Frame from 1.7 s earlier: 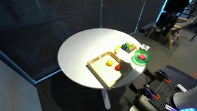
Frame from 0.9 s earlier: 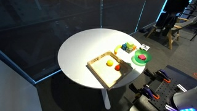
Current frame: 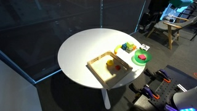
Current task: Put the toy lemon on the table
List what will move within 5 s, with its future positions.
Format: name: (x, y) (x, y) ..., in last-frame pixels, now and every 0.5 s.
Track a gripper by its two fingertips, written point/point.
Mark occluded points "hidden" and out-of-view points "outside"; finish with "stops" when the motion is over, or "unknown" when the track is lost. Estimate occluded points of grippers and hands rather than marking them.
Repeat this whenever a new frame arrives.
gripper: (150, 31)/(141, 34) (141, 29)/(132, 33) (134, 32)/(125, 36) (128, 36)/(120, 40) (127, 37)/(119, 41) (126, 38)/(119, 42) (121, 44)/(115, 49) (117, 49)/(112, 54) (116, 53)/(111, 59) (115, 56)/(111, 62) (114, 57)/(110, 63)

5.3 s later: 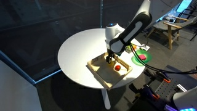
yellow toy lemon: (110, 63) (112, 62) (113, 59) (114, 55) (117, 54) (120, 54) (123, 53) (124, 54) (124, 55) (124, 57) (124, 57)
gripper: (114, 58)/(110, 63) (113, 59)/(110, 62) (113, 57)/(111, 60) (116, 52)/(112, 55) (119, 52)/(115, 55) (123, 52)/(119, 55) (125, 51)/(121, 54) (126, 51)/(123, 54) (125, 53)/(123, 56) (125, 54)/(123, 57) (126, 52)/(122, 58)

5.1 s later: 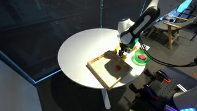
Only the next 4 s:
gripper: (126, 52)/(122, 57) (125, 48)/(121, 53) (125, 46)/(120, 51) (125, 49)/(118, 53) (125, 47)/(118, 51) (126, 43)/(118, 47) (126, 39)/(117, 43) (127, 36)/(119, 40) (129, 36)/(120, 41)

